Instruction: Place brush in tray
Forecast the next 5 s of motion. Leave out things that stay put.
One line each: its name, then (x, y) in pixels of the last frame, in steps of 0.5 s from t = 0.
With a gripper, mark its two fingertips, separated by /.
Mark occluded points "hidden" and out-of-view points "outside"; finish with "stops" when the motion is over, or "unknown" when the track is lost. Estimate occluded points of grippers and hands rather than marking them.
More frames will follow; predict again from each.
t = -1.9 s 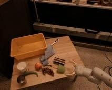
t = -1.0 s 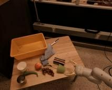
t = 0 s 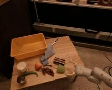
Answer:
robot's right gripper: (68, 61)/(65, 73) (68, 61)/(65, 73) (68, 61)/(65, 73) (68, 61)/(65, 73) (66, 58)/(64, 71) (58, 44)/(60, 57) (55, 36)/(61, 46) (55, 33)/(61, 41) (56, 33)/(62, 42) (56, 33)/(61, 42) (52, 32)/(59, 39)

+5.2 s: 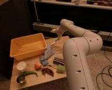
robot's right gripper: (51, 33)/(58, 40) (51, 34)/(58, 41) (51, 34)/(58, 41) (51, 34)/(58, 41) (50, 34)/(58, 41) (50, 34)/(58, 41) (50, 34)/(58, 40) (49, 34)/(57, 40) (49, 34)/(57, 40) (49, 34)/(57, 40) (48, 38)/(55, 43)

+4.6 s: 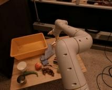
robot's right gripper: (48, 35)/(56, 41) (48, 38)/(55, 44) (47, 39)/(55, 45) (47, 39)/(55, 45) (49, 39)/(55, 46) (49, 38)/(54, 45) (48, 38)/(54, 45) (48, 38)/(53, 46) (49, 40)/(52, 45) (49, 42)/(50, 44) (50, 43)/(50, 43)

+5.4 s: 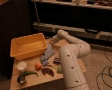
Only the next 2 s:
robot's right gripper: (50, 42)/(51, 43) (52, 38)/(53, 38) (53, 34)/(54, 36) (50, 33)/(54, 39) (48, 34)/(54, 42)

